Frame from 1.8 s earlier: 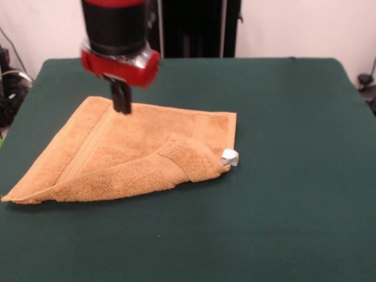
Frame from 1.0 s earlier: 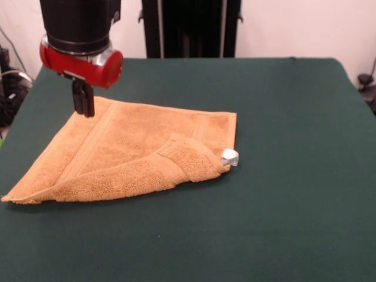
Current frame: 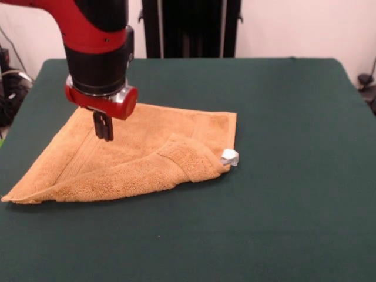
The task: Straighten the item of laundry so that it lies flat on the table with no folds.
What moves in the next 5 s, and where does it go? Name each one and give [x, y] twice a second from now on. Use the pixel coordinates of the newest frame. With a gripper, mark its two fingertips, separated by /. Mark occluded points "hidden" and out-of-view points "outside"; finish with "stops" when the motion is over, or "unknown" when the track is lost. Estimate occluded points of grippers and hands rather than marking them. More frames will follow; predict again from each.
robot gripper: [100, 138]/[109, 140] [110, 145]/[119, 147] [115, 147]/[123, 149] [113, 146]/[122, 148] [140, 152]/[149, 154] [159, 166]/[168, 168] [158, 161]/[168, 163] [162, 133]/[171, 135] [175, 109]/[185, 112] [189, 107]/[199, 109] [176, 105]/[186, 107]

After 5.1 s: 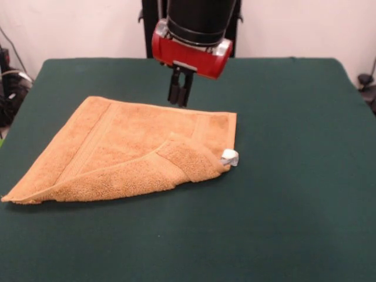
orange towel: [125, 151] [125, 151] [125, 151] [125, 151] [125, 151] [125, 151] [125, 152] [125, 155] [125, 161] stops
robot gripper: [173, 104]/[182, 107] [161, 113]/[170, 115] [169, 123]/[177, 125] [173, 124]/[180, 126] [174, 126]/[181, 128] [175, 129]/[182, 131] [175, 130]/[182, 132] [176, 136]/[183, 138] [178, 149]/[186, 151] [177, 156]/[185, 159] [178, 139]/[186, 142]

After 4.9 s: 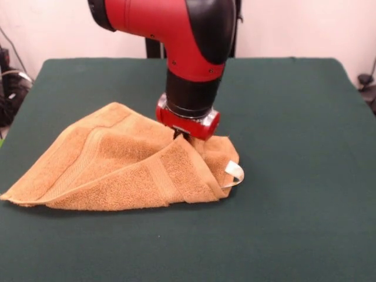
robot gripper: [177, 147]/[184, 149] [184, 109]/[192, 112] [184, 100]/[191, 103] [176, 91]/[184, 95] [150, 102]/[159, 105] [144, 123]/[152, 126] [156, 137]/[163, 140] [167, 146]/[174, 149] [169, 146]/[176, 149] [171, 144]/[177, 147] [172, 143]/[178, 146]

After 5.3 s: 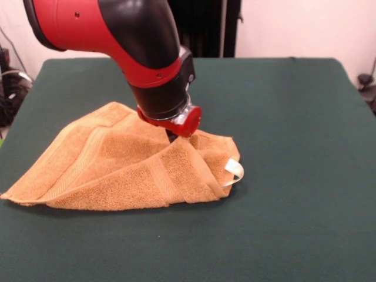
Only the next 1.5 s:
robot gripper: [172, 143]/[179, 146] [174, 145]/[181, 148] [182, 142]/[188, 145] [191, 120]/[197, 123]

